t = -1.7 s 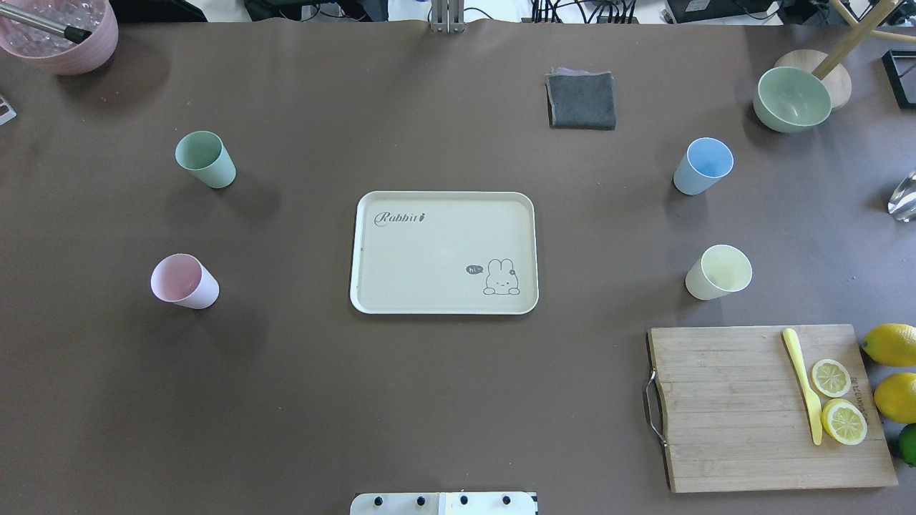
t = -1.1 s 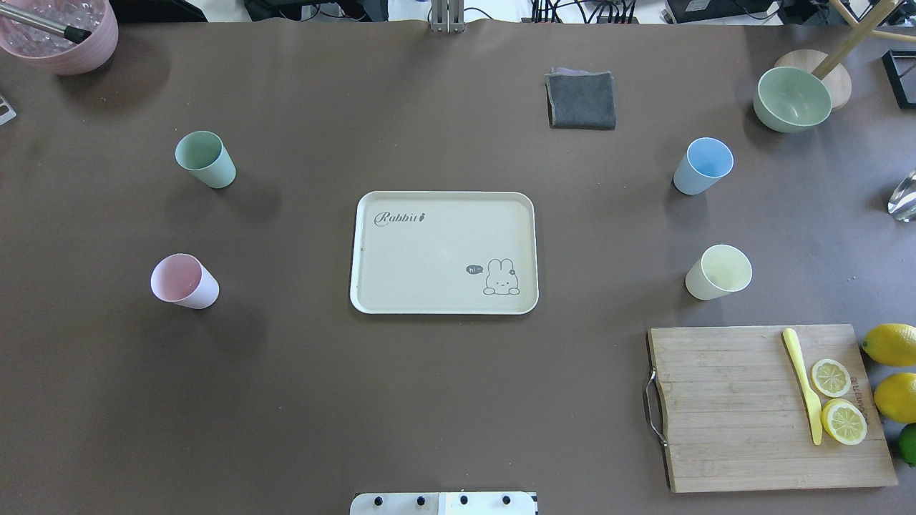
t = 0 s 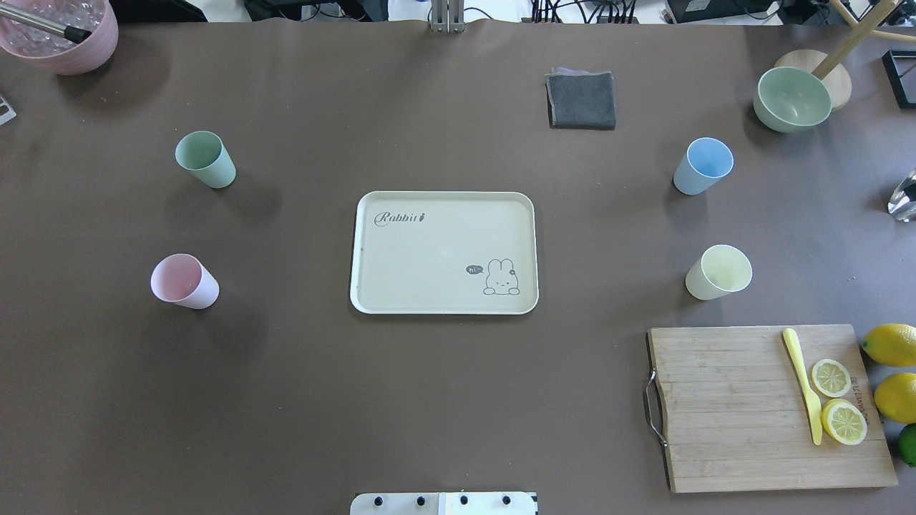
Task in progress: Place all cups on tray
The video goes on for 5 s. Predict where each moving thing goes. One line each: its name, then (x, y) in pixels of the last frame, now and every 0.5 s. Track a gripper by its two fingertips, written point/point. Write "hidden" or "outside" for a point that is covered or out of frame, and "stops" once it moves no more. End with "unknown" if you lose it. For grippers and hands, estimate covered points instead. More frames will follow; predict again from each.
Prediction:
pale yellow cup: (719, 272) (719, 272) (719, 272) (712, 269) (665, 252) (588, 231) (528, 244) (510, 260) stops
pink cup: (185, 282) (185, 282) (185, 282) (185, 282) (185, 282) (185, 282) (187, 282) (207, 278) (282, 249) (367, 255) (391, 250)
robot's left gripper: outside outside (5, 192)/(68, 195) (42, 207)/(104, 208) (85, 241)/(142, 243) (121, 266)/(167, 268) (147, 283)/(175, 285) (182, 281)/(184, 281) (259, 252)/(261, 252) (348, 260)/(350, 259) (373, 255)/(375, 255)
robot's right gripper: (905, 196)/outside (831, 210)/(874, 200) (758, 239)/(801, 231) (725, 270)/(759, 261) (691, 251)/(693, 251) (608, 225)/(609, 224) (540, 237)/(542, 237) (521, 246)/(530, 246) (529, 212)/(571, 212) (652, 156)/(701, 154) (717, 145)/(766, 140)

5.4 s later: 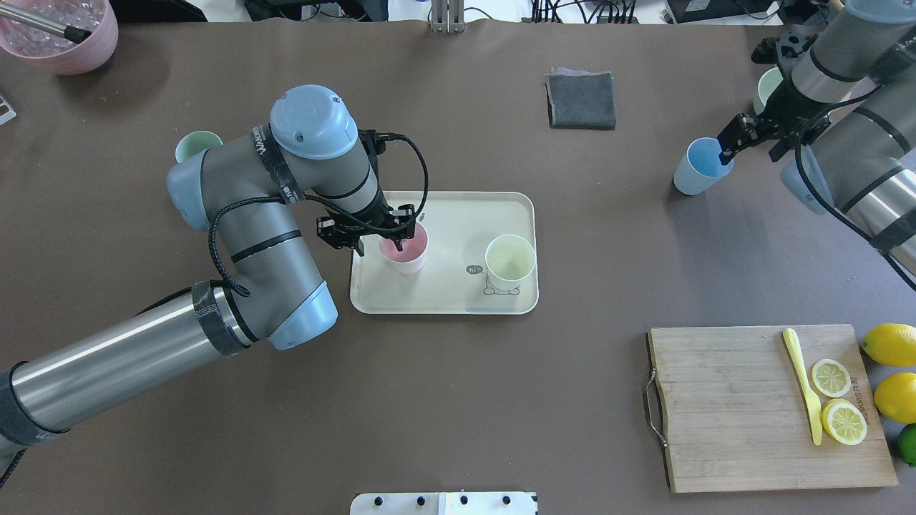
blue cup: (703, 166) (686, 161) (648, 150) (548, 177) (506, 206) stops
green cup: (206, 159) hidden (206, 159) (206, 159) (206, 159) (213, 159) (247, 156) (328, 149) (396, 190) stops
robot's left gripper: (364, 250)/(395, 246) (321, 211)/(375, 203) (204, 176)/(262, 180) (119, 147)/(175, 155) (129, 135)/(183, 141) (165, 158)/(209, 161) (221, 159)/(223, 159) (314, 156)/(316, 156) (374, 196)/(375, 196) (359, 191)/(389, 186) (236, 135)/(292, 130)
robot's right gripper: (722, 160)/(769, 157) (708, 171)/(732, 170) (665, 154)/(667, 154) (565, 181)/(567, 181) (524, 210)/(526, 211) (514, 191)/(547, 196) (551, 139)/(602, 151) (621, 122)/(670, 132) (687, 128)/(736, 132) (705, 127)/(755, 131) (749, 111)/(800, 113)

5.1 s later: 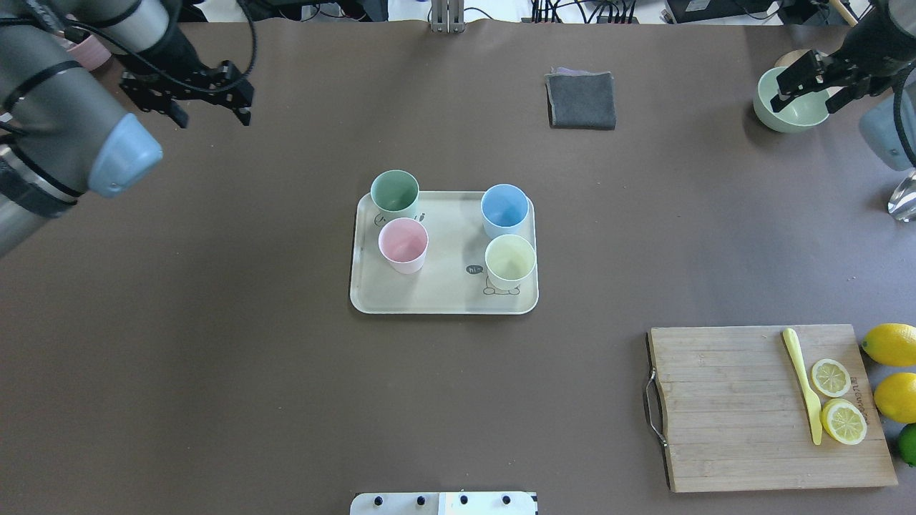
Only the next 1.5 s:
robot's left gripper: (182, 121)/(239, 120) outside/(24, 110) outside outside
robot's right gripper: (774, 110)/(826, 110) (851, 129)/(902, 124) (889, 145)/outside (894, 148)/outside

